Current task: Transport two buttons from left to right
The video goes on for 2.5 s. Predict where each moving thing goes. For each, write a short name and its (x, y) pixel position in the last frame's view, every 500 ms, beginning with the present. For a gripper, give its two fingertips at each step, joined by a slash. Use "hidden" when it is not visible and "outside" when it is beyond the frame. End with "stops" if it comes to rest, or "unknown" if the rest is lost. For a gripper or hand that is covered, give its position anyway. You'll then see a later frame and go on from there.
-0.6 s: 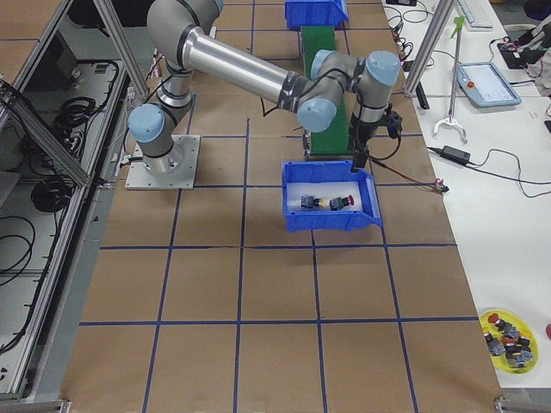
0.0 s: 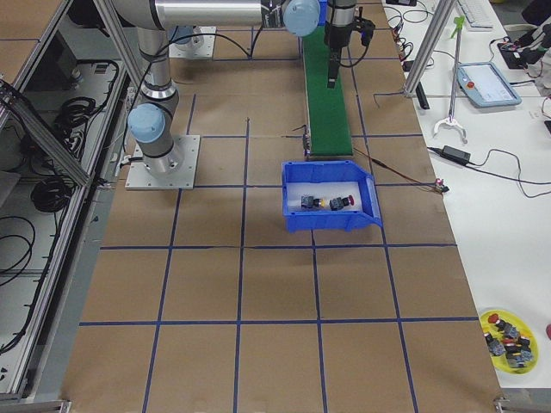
robot's right gripper: (333, 73)/(331, 88) (308, 41)/(306, 55) (297, 55)/(293, 71) (297, 47)/(294, 65) stops

